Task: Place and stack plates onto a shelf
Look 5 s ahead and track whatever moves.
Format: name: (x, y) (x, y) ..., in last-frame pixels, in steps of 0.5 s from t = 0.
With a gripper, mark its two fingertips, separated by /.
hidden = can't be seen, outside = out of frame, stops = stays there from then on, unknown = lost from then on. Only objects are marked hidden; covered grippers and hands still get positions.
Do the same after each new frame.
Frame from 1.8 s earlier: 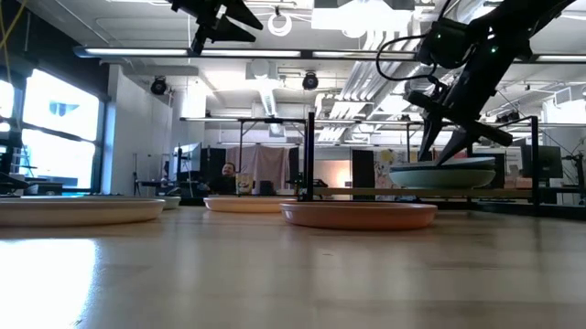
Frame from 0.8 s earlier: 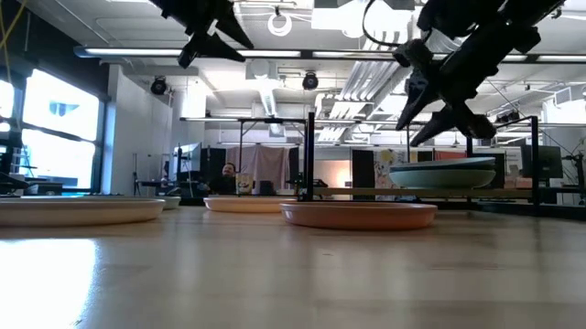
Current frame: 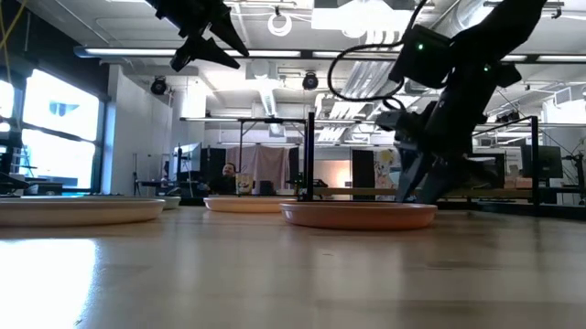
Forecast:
terracotta plate: (358, 215) (360, 212) (361, 209) (374, 182) (383, 160) (373, 148) (359, 144) (346, 154) (345, 163) (344, 165) (348, 168)
robot's left gripper: (241, 67)/(248, 57) (241, 67)/(248, 57) (241, 67)/(248, 57) (241, 68)/(248, 58) (244, 80)/(253, 70) stops
robot's right gripper: (400, 202)/(414, 210) (407, 218)/(415, 221) (407, 209)/(407, 209) (411, 172)/(411, 172) (427, 154)/(427, 154) (415, 142)/(415, 142) (398, 147)/(398, 147) (384, 153)/(384, 153) (381, 153)/(381, 153) (382, 158)/(382, 158) (387, 161)/(387, 161)

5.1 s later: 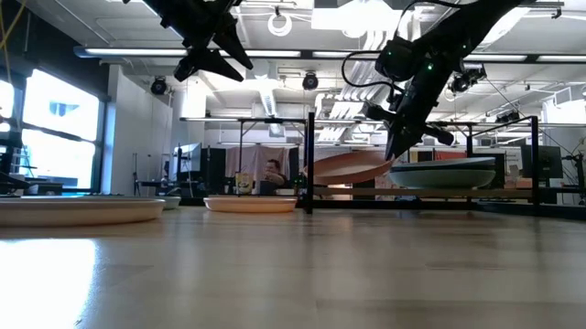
terracotta plate: (349, 168) (348, 171) (347, 174) (347, 174) (347, 174) (347, 174) (346, 176) (344, 182) stops
robot's right gripper: (387, 161)/(387, 161) (386, 167)/(386, 167) (386, 168)/(386, 168) (386, 168)/(386, 168) (386, 168)/(386, 168) (386, 168)/(386, 168) (386, 168)/(387, 168) (382, 165)/(392, 169) (380, 159)/(389, 164) (387, 168)/(397, 172) (395, 169)/(405, 172)

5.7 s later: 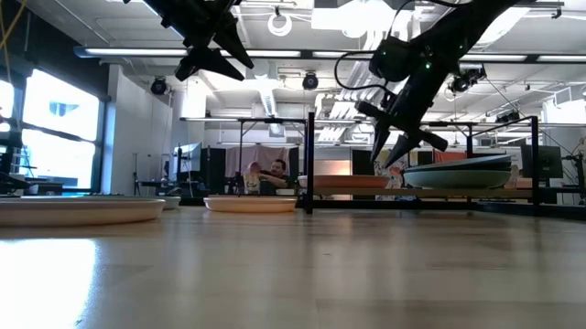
terracotta plate: (344, 182) (344, 182) (347, 182) (352, 182) (356, 182) stops
robot's left gripper: (245, 79)/(253, 69) (245, 79)/(253, 69) (245, 79)/(253, 69) (245, 79)/(253, 69) (245, 79)/(253, 69) (245, 79)/(253, 69) (245, 79)/(253, 69) (244, 80)/(252, 71) (216, 100)/(226, 89) (171, 152)/(184, 146) (142, 180)/(155, 178)
robot's right gripper: (372, 162)/(382, 166) (369, 175)/(379, 179) (377, 180)/(388, 184) (383, 182)/(393, 185) (366, 154)/(375, 159) (355, 136)/(362, 144) (345, 122)/(352, 132) (346, 108)/(354, 121) stops

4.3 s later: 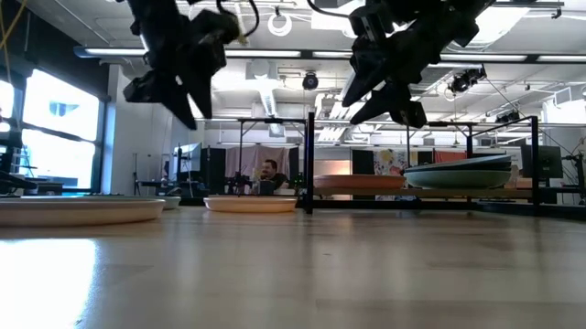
beige plate: (71, 211) (71, 211) (71, 211) (71, 211) (78, 211) (115, 183) (171, 137) (222, 90) (251, 61) (259, 54) (266, 51)
robot's left gripper: (197, 129)/(209, 120) (151, 172)/(165, 169) (131, 193)/(145, 194) (114, 219)/(125, 224) (109, 221)/(109, 221) (82, 199)/(82, 199) (131, 134)/(130, 134) (177, 91)/(177, 91) (196, 74)/(195, 74) (211, 66)/(210, 66) (217, 63)/(216, 64)
robot's right gripper: (345, 108)/(352, 120) (345, 107)/(352, 120) (348, 101)/(355, 115) (352, 96)/(360, 111) (351, 98)/(358, 113) (336, 92)/(344, 107) (299, 48)/(303, 62) (303, 38)/(309, 50) (309, 36)/(316, 48) (308, 38)/(316, 50) (313, 47)/(314, 48)

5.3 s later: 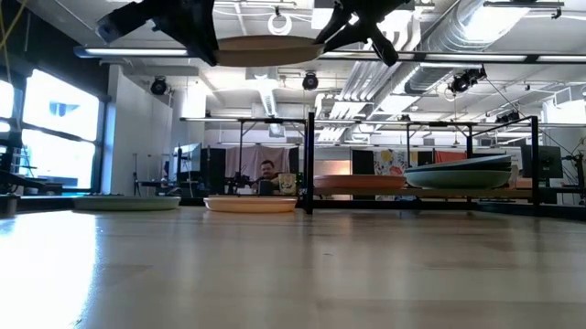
beige plate: (269, 51) (271, 49) (273, 48) (309, 61) (345, 74) (361, 103) (365, 143) (363, 161) (360, 174) stops
robot's left gripper: (219, 64)/(219, 65) (219, 67)/(212, 73) (222, 48)/(215, 56) (211, 14)/(207, 16) (200, 4)/(200, 2) (200, 4)/(200, 2) (200, 5)/(201, 3) (200, 5)/(201, 2) (200, 5)/(201, 2) (200, 7)/(202, 5) (182, 61)/(183, 64)
robot's right gripper: (313, 48)/(314, 48) (314, 48)/(314, 48) (321, 54)/(321, 54) (343, 44)/(343, 44) (379, 70)/(379, 70) (403, 106)/(403, 106) (399, 141)/(399, 141) (395, 157)/(395, 157) (390, 156)/(392, 157) (379, 149)/(386, 152) (362, 117)/(369, 123)

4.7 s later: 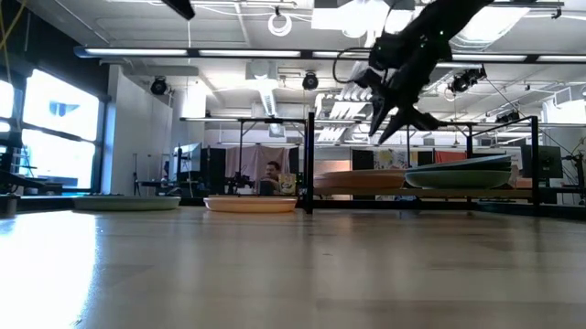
green plate: (127, 203) (127, 203) (127, 203) (127, 203) (127, 203) (127, 203) (130, 196) (151, 159) (171, 122) (192, 87) (211, 63)
robot's left gripper: (194, 19)/(196, 18) (168, 94)/(170, 98) (154, 150)/(158, 154) (136, 176)/(143, 179) (131, 185)/(138, 188) (121, 208)/(126, 212) (124, 210)/(124, 211) (136, 186)/(136, 186) (157, 119)/(157, 119) (134, 80)/(133, 80) (153, 72)/(152, 73)
robot's right gripper: (372, 138)/(378, 143) (359, 112)/(366, 118) (359, 106)/(366, 113) (360, 106)/(366, 113) (360, 106)/(366, 113) (360, 106)/(366, 113) (360, 107)/(366, 114) (353, 98)/(360, 106) (328, 62)/(334, 73) (322, 60)/(334, 76) (298, 43)/(307, 59)

